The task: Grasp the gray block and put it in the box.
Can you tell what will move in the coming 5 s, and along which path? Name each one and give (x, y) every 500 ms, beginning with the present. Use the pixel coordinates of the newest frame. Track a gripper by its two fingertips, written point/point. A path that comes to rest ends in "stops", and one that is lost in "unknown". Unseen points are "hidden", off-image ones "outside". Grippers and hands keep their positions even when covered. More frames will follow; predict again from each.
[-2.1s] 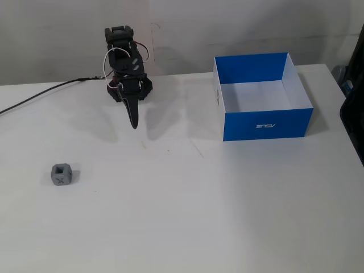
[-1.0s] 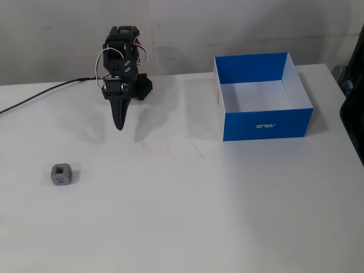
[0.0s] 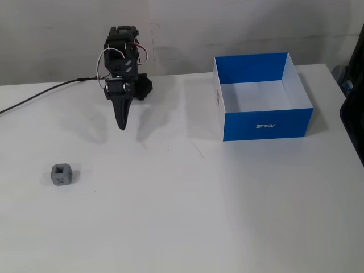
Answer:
black gripper: (123, 130)/(123, 128) (118, 127)/(119, 125) (112, 128)/(113, 126) (103, 135)/(105, 131) (94, 141)/(97, 137) (82, 151)/(90, 142) (70, 158)/(81, 146) (55, 158)/(71, 145) (47, 165)/(64, 151) (55, 173)/(69, 157) (55, 179)/(70, 161)

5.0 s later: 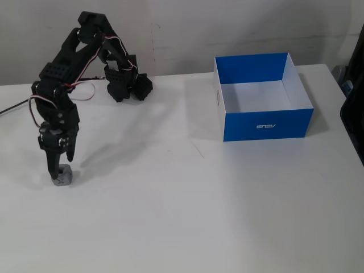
gray block: (61, 175) (64, 172) (67, 168) (85, 157) (107, 144) (129, 132) (151, 116) (182, 90) (205, 63) (222, 59) (232, 78)
black gripper: (55, 179)/(70, 161) (55, 180)/(67, 164) (59, 176)/(69, 161) (80, 164)/(86, 151) (105, 150)/(107, 138) (129, 136)/(128, 125) (153, 120)/(147, 111) (187, 91)/(174, 87) (211, 60)/(196, 64) (229, 56)/(212, 62) (233, 71)/(217, 75)

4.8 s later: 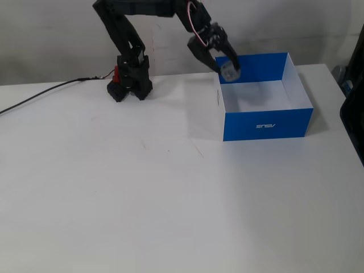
gray block: (230, 71) (234, 89) (237, 107) (239, 114) stops
black gripper: (238, 69)/(220, 73) (225, 75)/(213, 78) (212, 82)/(207, 84) (185, 96)/(183, 97) (149, 115)/(148, 114) (121, 132)/(121, 130) (128, 135)/(128, 132) (132, 129)/(132, 127) stops

